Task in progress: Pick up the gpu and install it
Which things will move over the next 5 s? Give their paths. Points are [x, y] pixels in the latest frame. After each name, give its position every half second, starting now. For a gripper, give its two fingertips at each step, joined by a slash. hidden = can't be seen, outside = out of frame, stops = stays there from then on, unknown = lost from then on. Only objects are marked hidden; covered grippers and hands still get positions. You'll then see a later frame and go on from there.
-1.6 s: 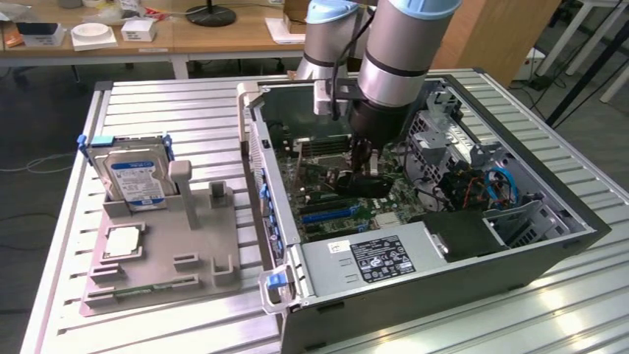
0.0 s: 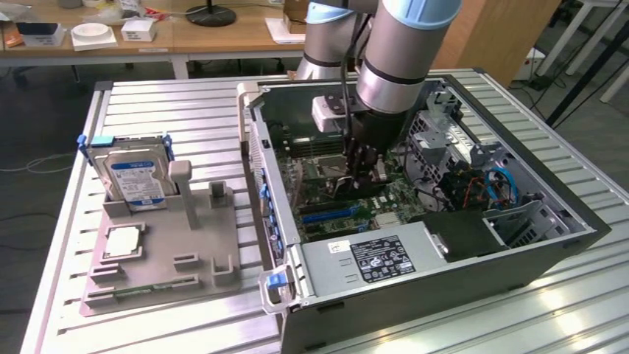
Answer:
black graphics card: [342, 187] [339, 187] [337, 187] [334, 188] [332, 190] [330, 192] stops
gripper: [349, 185]/[353, 192] [344, 186]/[348, 194] [343, 187]/[347, 195] [341, 188]/[345, 195] [339, 189]/[343, 197] [336, 191]/[340, 198] stops

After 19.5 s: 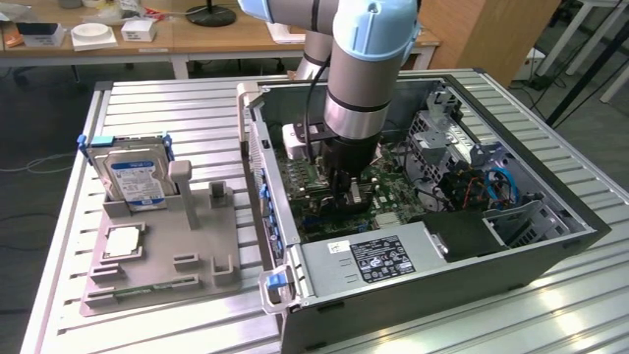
gripper: [333, 205]/[336, 213] [333, 205]/[336, 213] [333, 205]/[336, 213] [333, 205]/[336, 213] [333, 204]/[336, 214] [332, 198]/[338, 215] [334, 188]/[341, 208] [336, 181]/[343, 199] [338, 187]/[341, 194] stops

